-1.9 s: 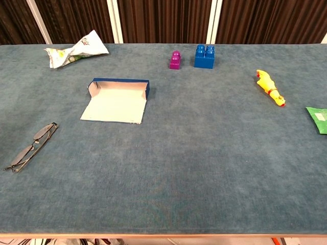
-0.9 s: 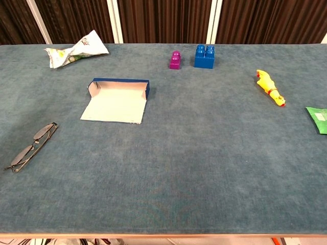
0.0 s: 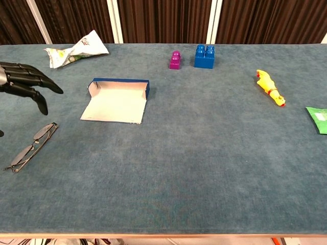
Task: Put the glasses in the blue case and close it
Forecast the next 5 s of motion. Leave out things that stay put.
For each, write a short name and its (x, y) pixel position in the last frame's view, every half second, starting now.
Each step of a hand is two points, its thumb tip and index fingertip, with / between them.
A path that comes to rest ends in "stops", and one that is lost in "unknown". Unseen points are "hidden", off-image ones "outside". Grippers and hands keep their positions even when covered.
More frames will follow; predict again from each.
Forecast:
wire-frame glasses: (33, 146) (33, 146) (33, 146) (33, 146) (33, 146) (32, 146) (32, 146) (28, 146) (25, 145) (29, 141) (48, 115)
five-fingered robot hand: (3, 134)/(46, 114) (5, 136)/(36, 125) (14, 137)/(40, 130) (27, 139)/(47, 134) (28, 141)/(44, 137) (28, 142)/(40, 138) (28, 142)/(37, 139) (28, 140)/(32, 139) (27, 140)/(29, 139) (27, 136)/(29, 135) (41, 110)/(44, 108)

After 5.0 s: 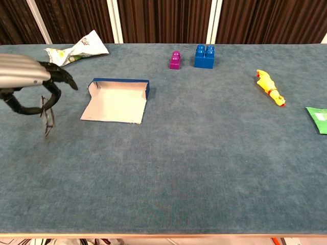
wire-frame glasses: (48, 115) (73, 93) (103, 92) (115, 90) (113, 90) (111, 91) (114, 94) (115, 97) stops
five-fingered robot hand: (41, 110)/(44, 108) (68, 89)/(70, 86) (99, 89)/(101, 86) (111, 87)/(113, 84) (110, 88)/(112, 85) (110, 90)/(111, 87) (113, 92)/(115, 88) (114, 91)/(118, 84) (96, 88)/(100, 82) (90, 106)/(88, 97) (96, 119)/(91, 107)

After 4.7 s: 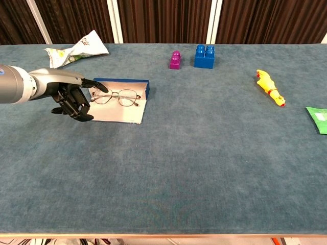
wire-frame glasses: (115, 97) (115, 97) (115, 97) (115, 97) (117, 95) (119, 92) (121, 89) (124, 89) stops
five-fingered robot hand: (92, 118)/(88, 106) (98, 120)/(93, 107) (101, 123)/(97, 110) (103, 124)/(99, 111) (106, 122)/(102, 110) (109, 117)/(105, 105) (112, 112)/(108, 100) (110, 111)/(106, 99) (101, 110)/(104, 93) (97, 125)/(107, 96) (100, 128)/(113, 95)

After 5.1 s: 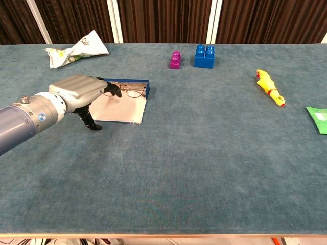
wire-frame glasses: (124, 89) (124, 89) (124, 89) (127, 85) (127, 83) (127, 83) (126, 85) (123, 89) hidden hidden hidden
blue glasses case: (117, 101) (117, 100) (117, 100) (120, 92) (120, 88) (121, 87) (121, 88) (118, 91) (117, 94) (120, 94) (123, 93)
five-fingered robot hand: (101, 128)/(114, 95) (105, 126)/(118, 96) (107, 124)/(122, 99) (105, 113)/(121, 93) (110, 102)/(119, 89) (110, 97)/(114, 90) (106, 98)/(109, 93) (100, 100)/(103, 94) (102, 90)/(104, 84) (109, 85)/(111, 80) (117, 84)/(120, 79)

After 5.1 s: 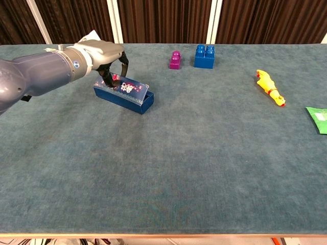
five-fingered robot hand: (119, 83)/(122, 79) (123, 85)/(128, 65) (118, 82)/(124, 59) (111, 84)/(121, 61) (110, 94)/(124, 74) (117, 96)/(128, 78) (120, 96)/(127, 82) (119, 97)/(132, 78) (91, 90)/(110, 54) outside outside

